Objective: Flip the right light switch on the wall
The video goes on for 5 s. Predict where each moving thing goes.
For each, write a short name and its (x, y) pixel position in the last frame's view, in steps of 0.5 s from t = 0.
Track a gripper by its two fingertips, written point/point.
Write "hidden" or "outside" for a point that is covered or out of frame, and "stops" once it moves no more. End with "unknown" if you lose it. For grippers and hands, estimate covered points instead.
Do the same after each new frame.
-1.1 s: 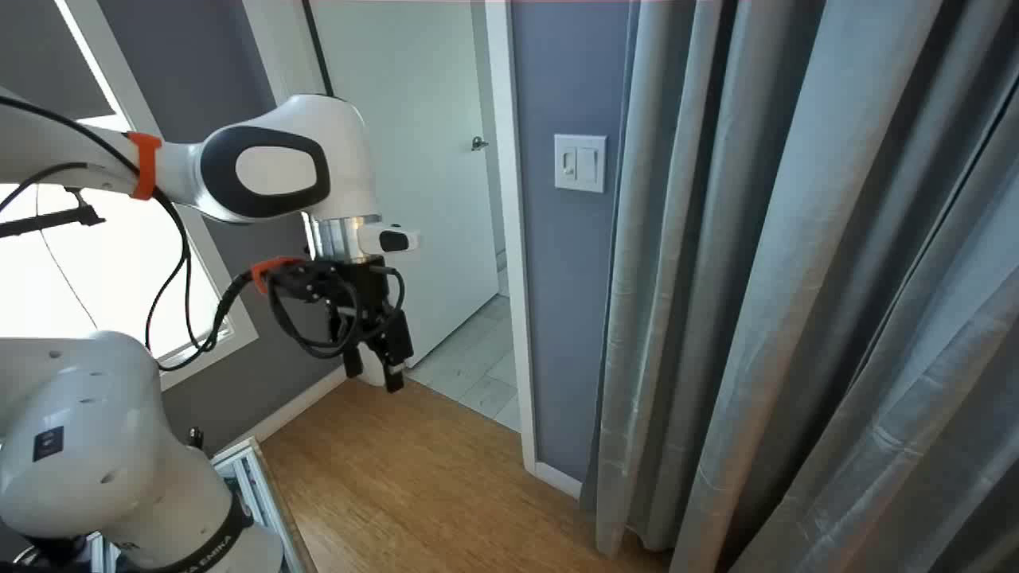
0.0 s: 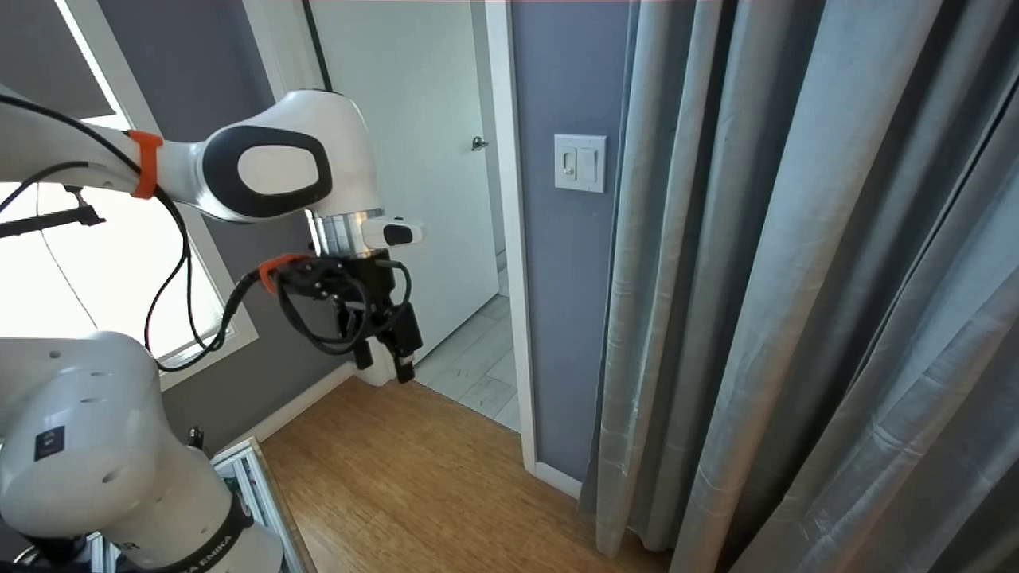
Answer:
gripper: (409, 379)/(371, 368) (478, 308)/(440, 300) (518, 240)/(482, 231) (556, 193)/(518, 186) (557, 194)/(519, 187) (567, 171)/(530, 166) (576, 165)/(559, 163) (583, 162)/(582, 162) (588, 163)/(588, 163) (582, 172)/(582, 172) (563, 183)/(563, 183)

